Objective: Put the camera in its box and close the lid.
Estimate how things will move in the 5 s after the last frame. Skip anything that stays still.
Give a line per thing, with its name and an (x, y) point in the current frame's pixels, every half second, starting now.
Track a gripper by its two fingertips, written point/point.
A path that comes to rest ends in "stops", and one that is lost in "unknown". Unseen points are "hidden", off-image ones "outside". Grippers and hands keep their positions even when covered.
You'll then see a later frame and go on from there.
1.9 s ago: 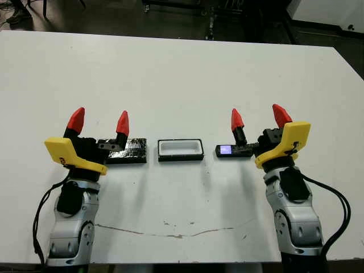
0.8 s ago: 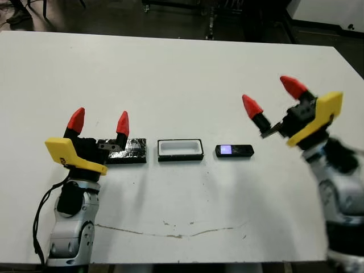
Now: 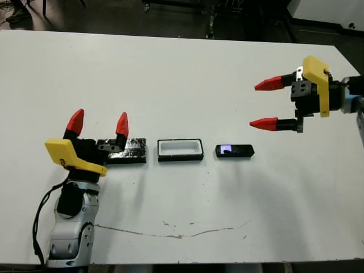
small black camera: (235, 151) (235, 151) (235, 151) (235, 151) (235, 151) (235, 151) (234, 151) (233, 138) (220, 115) (196, 119) (186, 128)
right gripper: (249, 123)/(254, 88) (242, 140)/(240, 109) (239, 151)/(233, 121) (237, 157)/(232, 127) (236, 162)/(230, 133) (234, 162)/(230, 142) (233, 159)/(231, 146) (229, 144)/(230, 132) (217, 123)/(219, 109) (193, 126)/(194, 112) (184, 135)/(184, 121)

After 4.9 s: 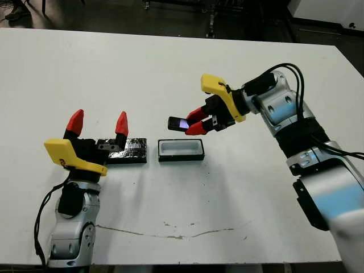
small black camera: (187, 126) (181, 136) (177, 141) (174, 139) (174, 137) (174, 138) (175, 140) (176, 143) (179, 143) stops
right gripper: (185, 133)/(185, 119) (180, 143)/(180, 129) (175, 149)/(176, 135) (172, 146)/(173, 132) (172, 144)/(172, 130) (173, 146)/(173, 132) (173, 147)/(173, 134) (175, 150)/(175, 136) (177, 151)/(177, 137) stops

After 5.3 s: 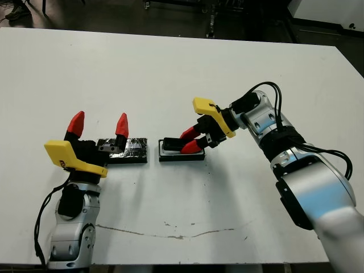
left gripper: (82, 111)/(125, 113) (82, 111)/(125, 113) (83, 111)/(125, 113) (83, 112)/(125, 113) (80, 110)/(123, 112) (69, 92)/(115, 104) (86, 78)/(117, 107) (111, 78)/(115, 119) (126, 107)/(123, 141) (130, 114)/(125, 147) (126, 120)/(121, 150)
right gripper: (180, 152)/(180, 139) (180, 152)/(179, 140) (184, 157)/(182, 135) (188, 140)/(188, 114) (203, 92)/(211, 73) (243, 91)/(250, 86) (252, 97)/(254, 95) (252, 99)/(254, 97) (249, 102)/(251, 100) (248, 106)/(250, 104) (247, 107)/(249, 105)

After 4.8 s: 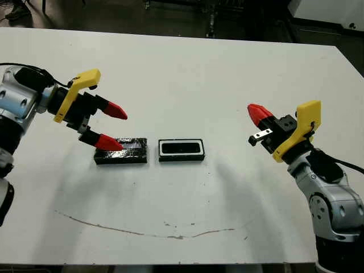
glossy black box lid: (121, 151) (121, 151) (121, 151) (121, 151) (121, 151) (121, 151) (120, 150) (120, 150) (121, 106) (146, 117) (152, 129)
left gripper: (127, 118)/(123, 148) (125, 122)/(119, 153) (125, 126)/(118, 159) (123, 132)/(118, 165) (121, 138)/(117, 171) (123, 135)/(120, 167) (122, 137)/(120, 164) (120, 139)/(121, 162) (115, 97)/(125, 118) (141, 108)/(148, 131) (148, 119)/(154, 143)

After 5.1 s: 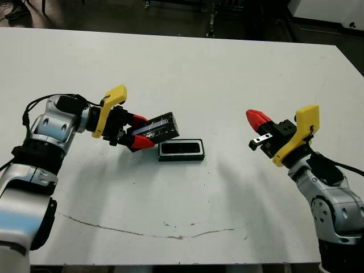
glossy black box lid: (152, 132) (151, 142) (154, 144) (157, 145) (160, 146) (162, 146) (166, 147) (178, 147) (182, 148) stops
left gripper: (148, 122)/(155, 145) (147, 131)/(154, 154) (151, 133)/(156, 156) (154, 135)/(159, 158) (156, 135)/(162, 158) (158, 135)/(165, 158) (160, 135)/(168, 158) (174, 135)/(181, 159) (179, 136)/(185, 160) (181, 137)/(186, 162) (185, 135)/(189, 162)

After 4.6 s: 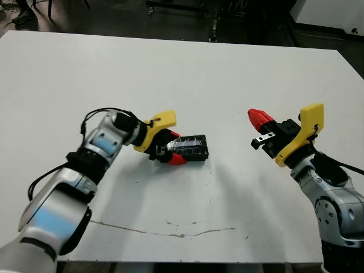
left gripper: (181, 138)/(187, 162) (186, 135)/(189, 162) (190, 132)/(192, 163) (192, 129)/(191, 163) (179, 134)/(179, 166) (159, 124)/(165, 153) (141, 101)/(154, 127) (122, 78)/(144, 100) (175, 101)/(188, 106) (191, 135)/(195, 137) (165, 114)/(168, 116)

